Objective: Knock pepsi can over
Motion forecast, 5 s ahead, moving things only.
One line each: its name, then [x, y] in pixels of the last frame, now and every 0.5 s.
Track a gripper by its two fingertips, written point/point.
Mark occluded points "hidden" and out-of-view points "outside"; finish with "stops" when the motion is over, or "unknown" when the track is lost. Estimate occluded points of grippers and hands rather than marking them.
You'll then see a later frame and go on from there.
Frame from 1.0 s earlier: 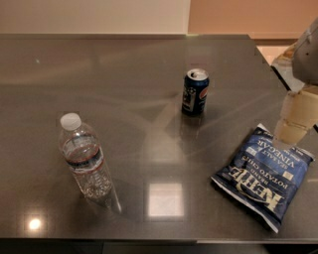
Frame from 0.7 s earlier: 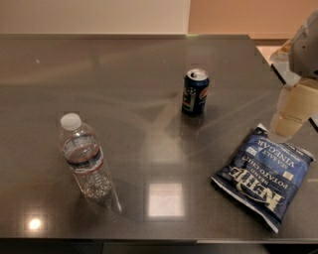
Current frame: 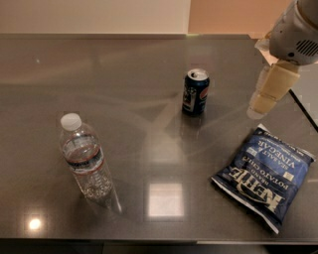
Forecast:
blue Pepsi can: [195, 92] [195, 92] [195, 92] [195, 92] [195, 92] [195, 92] [195, 91] [196, 89] [201, 88] [207, 95] [208, 102]
robot gripper with beige fingers: [254, 116]/[257, 45] [235, 103]/[242, 43] [220, 99]/[230, 46] [208, 99]/[218, 52] [200, 98]/[209, 61] [191, 98]/[199, 70] [188, 97]/[196, 72] [188, 94]/[196, 70] [192, 95]/[198, 70] [199, 102]/[203, 77] [201, 111]/[201, 85]

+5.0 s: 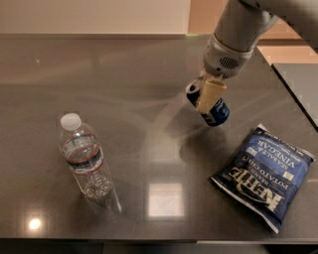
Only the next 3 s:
blue Pepsi can: [208, 102] [204, 108] [203, 113] [203, 114] [203, 114] [197, 116] [193, 118]
robot gripper with beige fingers: [201, 111]/[201, 85] [199, 117]/[198, 91] [196, 123]/[195, 96] [196, 125]/[195, 99] [195, 126]/[194, 101] [198, 135]/[195, 94] [202, 140]/[198, 89]

